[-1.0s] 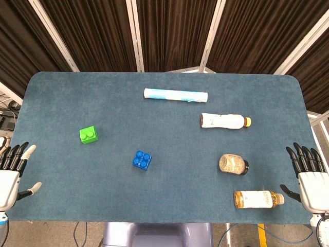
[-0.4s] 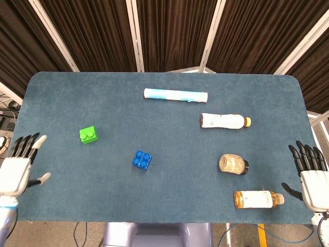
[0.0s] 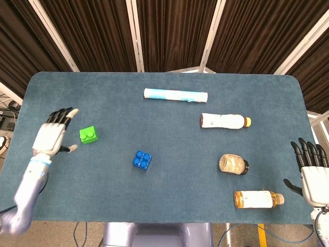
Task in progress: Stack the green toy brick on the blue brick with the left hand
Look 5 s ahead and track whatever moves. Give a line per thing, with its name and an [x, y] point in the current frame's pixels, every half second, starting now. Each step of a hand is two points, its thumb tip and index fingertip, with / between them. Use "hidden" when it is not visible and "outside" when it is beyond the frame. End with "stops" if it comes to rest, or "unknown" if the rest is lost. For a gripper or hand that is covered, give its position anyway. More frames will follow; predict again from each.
green toy brick: [88, 135] [88, 135] [88, 135] [90, 135] [108, 141] [135, 159] [138, 157] [140, 159] stops
left robot hand: [77, 146]/[78, 110] [88, 144]/[90, 115] [91, 144]/[93, 120] [93, 143]/[94, 124] [109, 150]/[114, 131] [132, 167]/[147, 151] [134, 165]/[149, 150] [136, 167]/[152, 153] [137, 166]/[153, 152] [138, 167]/[154, 152] [133, 164]/[158, 142]
right robot hand: [284, 180]/[292, 142] [288, 180]/[296, 142] [288, 180]/[295, 143] [287, 181]/[295, 143] [287, 182]/[294, 144] [288, 180]/[297, 143] [292, 178]/[301, 141] stops

